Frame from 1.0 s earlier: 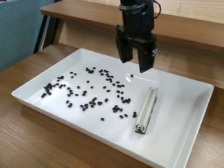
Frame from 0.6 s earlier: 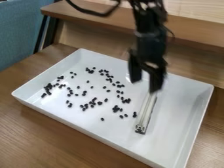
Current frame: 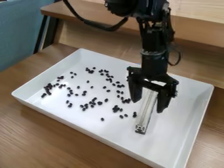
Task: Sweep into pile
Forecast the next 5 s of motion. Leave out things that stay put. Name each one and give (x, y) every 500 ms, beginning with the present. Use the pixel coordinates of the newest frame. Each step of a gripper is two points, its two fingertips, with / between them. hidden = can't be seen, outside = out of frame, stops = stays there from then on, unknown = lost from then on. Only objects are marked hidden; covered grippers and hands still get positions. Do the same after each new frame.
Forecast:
silver aluminium bar: (147, 110) (147, 110) (147, 110) (147, 110) (149, 110) (148, 112) (140, 115) (122, 116) (113, 109) (106, 102) (94, 96)
black beans: (92, 92) (92, 92) (92, 92) (92, 92) (92, 92) (92, 92) (92, 92) (91, 91) (90, 89) (88, 87) (86, 85)
black robot gripper: (135, 102)/(160, 113) (125, 107)/(152, 115) (126, 112)/(154, 116) (133, 113)/(158, 116) (141, 110)/(158, 114) (143, 110)/(157, 116) (140, 113)/(151, 121) (124, 112)/(132, 121) (117, 107)/(122, 115) (109, 100)/(115, 108) (96, 94)/(102, 101)

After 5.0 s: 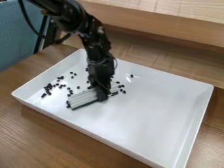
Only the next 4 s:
silver aluminium bar: (94, 96) (84, 92) (82, 83) (81, 81) (80, 81) (78, 81) (76, 81) stops
black beans: (86, 85) (84, 83) (83, 80) stops
black robot gripper: (96, 94)/(102, 101) (87, 90)/(93, 98) (87, 82)/(89, 89) (87, 81)/(89, 88) (85, 80)/(88, 88) (82, 80)/(87, 87) (79, 80)/(86, 87) (77, 72)/(87, 80) (75, 64)/(88, 73)

